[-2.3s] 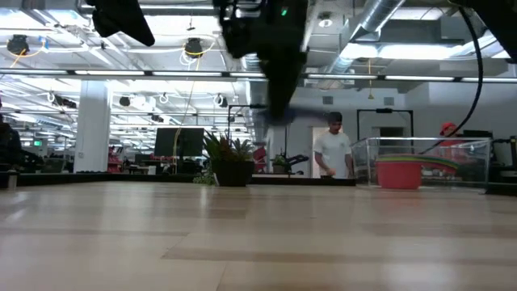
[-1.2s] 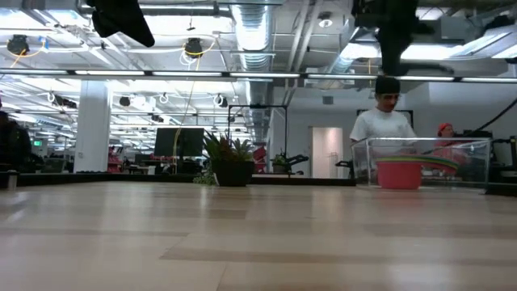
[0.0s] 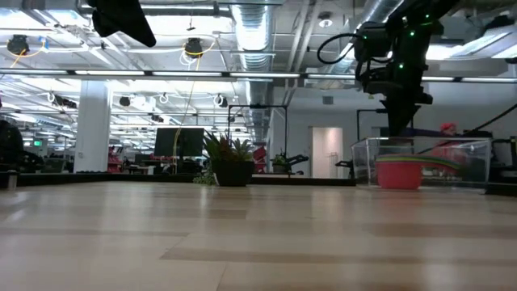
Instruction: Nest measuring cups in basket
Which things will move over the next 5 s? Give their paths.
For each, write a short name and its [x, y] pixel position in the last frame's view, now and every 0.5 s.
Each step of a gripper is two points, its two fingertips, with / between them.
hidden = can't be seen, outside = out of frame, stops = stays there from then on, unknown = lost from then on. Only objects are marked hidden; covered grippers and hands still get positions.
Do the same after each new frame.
small purple measuring cup: [414, 136] [413, 147] [412, 157] stops
robot's left gripper: [154, 45]/[154, 45] [155, 45]/[155, 45] [155, 45]/[155, 45] [155, 45]/[155, 45] [144, 43]/[144, 43] outside [133, 11]/[133, 11] [143, 40]/[143, 40] [147, 42]/[146, 42] [151, 55]/[151, 55] [148, 65]/[148, 65]
robot's right gripper: [390, 136]/[390, 136] [388, 152]/[388, 152] [389, 157]/[392, 157] [387, 145]/[393, 145] [373, 122]/[380, 124] [351, 39]/[347, 52] [388, 8]/[376, 23] [403, 30]/[390, 44] [410, 49]/[397, 62] [412, 58]/[401, 70] [409, 65]/[401, 76]

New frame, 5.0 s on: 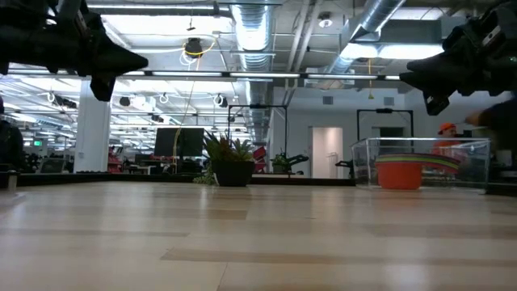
robot's left gripper: [148, 65]/[148, 65] [142, 68]/[142, 68] [142, 71]/[142, 71] [137, 70]/[137, 70] [135, 67]/[135, 67] [135, 69]/[135, 69] [135, 69]/[135, 69] [135, 69]/[135, 69] [135, 69]/[135, 69] [133, 67]/[133, 67] [132, 66]/[132, 66]

